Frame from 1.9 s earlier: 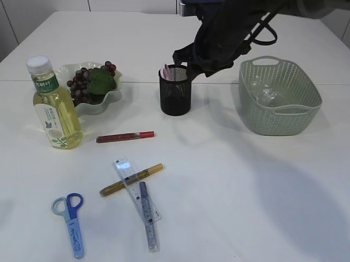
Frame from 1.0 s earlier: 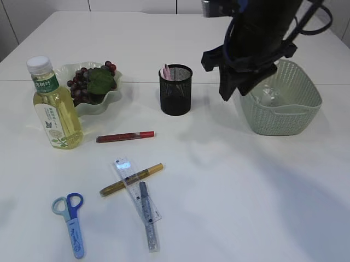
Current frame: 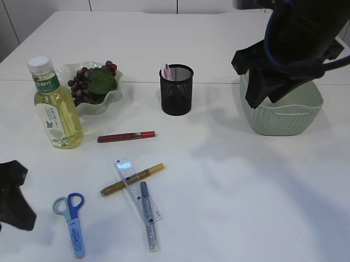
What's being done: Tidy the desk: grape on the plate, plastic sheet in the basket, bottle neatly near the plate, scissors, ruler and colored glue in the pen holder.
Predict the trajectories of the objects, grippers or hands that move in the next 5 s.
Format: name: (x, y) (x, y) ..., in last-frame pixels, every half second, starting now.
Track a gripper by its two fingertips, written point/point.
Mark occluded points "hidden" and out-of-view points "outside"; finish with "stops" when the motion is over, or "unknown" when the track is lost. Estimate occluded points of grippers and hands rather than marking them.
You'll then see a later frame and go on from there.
robot's left gripper: (5, 233)/(33, 225) (35, 195)/(64, 189) (41, 207)/(70, 201) (58, 198)/(84, 185) (58, 228)/(85, 217) (65, 230)/(91, 221) (67, 233)/(92, 224) (68, 229)/(92, 220) (69, 228)/(92, 219) (69, 230)/(91, 221) (72, 229)/(88, 222)
robot's right gripper: (251, 102)/(269, 98) (250, 104)/(268, 99) (257, 117)/(274, 112) (247, 119)/(265, 115) stops

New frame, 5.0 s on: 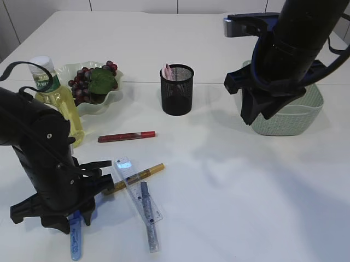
blue scissors: (75, 224) (76, 224) (73, 226) (68, 230) (65, 230) (67, 209) (80, 167) (107, 110) (133, 71) (157, 46) (168, 33)
robot's left gripper: (72, 229)/(88, 222) (73, 226)/(83, 222) (70, 226)/(80, 226) (63, 228)/(73, 229) (61, 234)/(70, 236) (62, 213)/(72, 214) (75, 171)/(85, 172) (107, 114)/(116, 114) (134, 76)/(142, 77) (162, 49)/(169, 50) (171, 29)/(178, 30)
robot's right gripper: (246, 119)/(263, 115) (246, 119)/(263, 115) (246, 119)/(263, 115) (246, 119)/(263, 115) (246, 119)/(263, 115) (246, 119)/(263, 115) (248, 119)/(265, 114) (248, 119)/(265, 114) (249, 118)/(266, 114) (251, 118)/(268, 113) (260, 116)/(277, 110)

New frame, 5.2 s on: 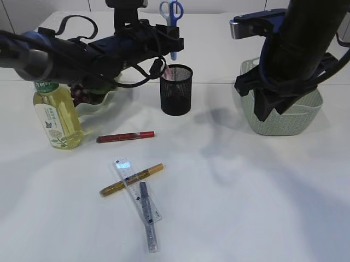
blue scissors: (172, 27) (176, 39) (176, 45) (176, 48) (176, 48) (175, 54) (176, 82) (176, 89) stops
robot's left gripper: (175, 32)/(182, 32) (180, 40)/(186, 41) (179, 50)/(186, 50) (179, 50)/(186, 50) (179, 50)/(186, 50) (178, 55)/(185, 55) (176, 56)/(186, 56) (171, 49)/(182, 48) (130, 32)/(149, 31) (77, 56)/(101, 55) (57, 74)/(82, 77)
robot's right gripper: (260, 116)/(277, 110) (261, 115)/(278, 109) (262, 115)/(279, 109) (262, 115)/(279, 109) (262, 115)/(279, 109) (262, 115)/(279, 109) (262, 115)/(279, 109) (263, 115)/(279, 109) (259, 116)/(276, 110) (237, 121)/(255, 118) (194, 144)/(218, 139)

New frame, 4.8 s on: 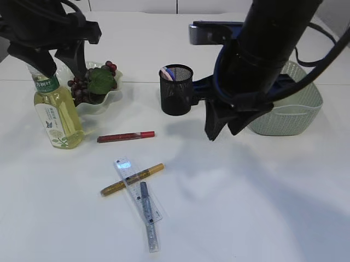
robot's left gripper: (58, 73)/(83, 75) (56, 71)/(81, 74) (56, 71)/(81, 75) (57, 71)/(81, 75) (44, 67)/(69, 72) (20, 61)/(44, 64) (12, 48)/(35, 51) (7, 43)/(31, 45) stops
robot's right gripper: (210, 134)/(230, 130) (169, 158)/(193, 152) (144, 160)/(167, 153) (133, 179)/(155, 169) (122, 182)/(144, 173) (122, 184)/(144, 174) (121, 188)/(143, 178) (127, 194)/(150, 182) (127, 196)/(150, 185) (129, 199)/(151, 187) (129, 201)/(151, 189)

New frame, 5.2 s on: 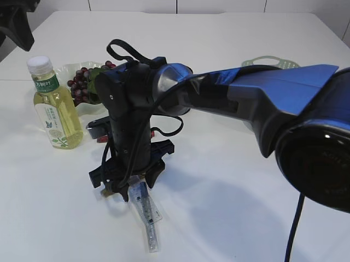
clear plastic ruler: (138, 191) (138, 191) (138, 191) (138, 191) (138, 192) (134, 189) (131, 179) (131, 160) (130, 141) (149, 107) (188, 69)
robot's left gripper: (6, 42)/(29, 44) (6, 42)/(29, 45) (6, 42)/(28, 45) (6, 42)/(28, 45) (6, 42)/(28, 45) (6, 42)/(28, 44) (6, 42)/(27, 44) (7, 42)/(27, 44) (7, 42)/(27, 44) (4, 41)/(24, 44) (1, 40)/(22, 43)
robot's right gripper: (126, 197)/(148, 185) (126, 197)/(148, 185) (126, 197)/(147, 185) (127, 200)/(148, 189) (130, 199)/(145, 191) (127, 200)/(142, 193) (121, 191)/(136, 184) (122, 164)/(137, 157) (120, 148)/(135, 140) (144, 107)/(159, 101) (181, 73)/(196, 69)

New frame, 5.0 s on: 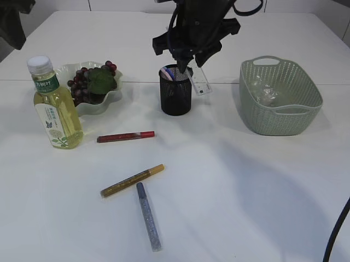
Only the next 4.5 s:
clear plastic ruler: (191, 65) (181, 33) (175, 19) (172, 15) (170, 25) (169, 36) (168, 41) (168, 45) (168, 47) (169, 65)
robot's left gripper: (1, 40)/(21, 43) (4, 34)/(24, 37) (12, 21)/(32, 23) (17, 12)/(36, 15) (17, 12)/(36, 14) (17, 11)/(37, 13) (18, 9)/(37, 11) (20, 6)/(39, 8) (23, 10)/(42, 12) (24, 11)/(43, 13)
robot's right gripper: (182, 70)/(197, 65) (168, 28)/(182, 23) (167, 13)/(180, 9) (163, 18)/(175, 14) (163, 29)/(174, 24) (162, 45)/(173, 40) (164, 51)/(174, 46) (164, 55)/(174, 49) (164, 55)/(175, 49) (164, 57)/(178, 50)

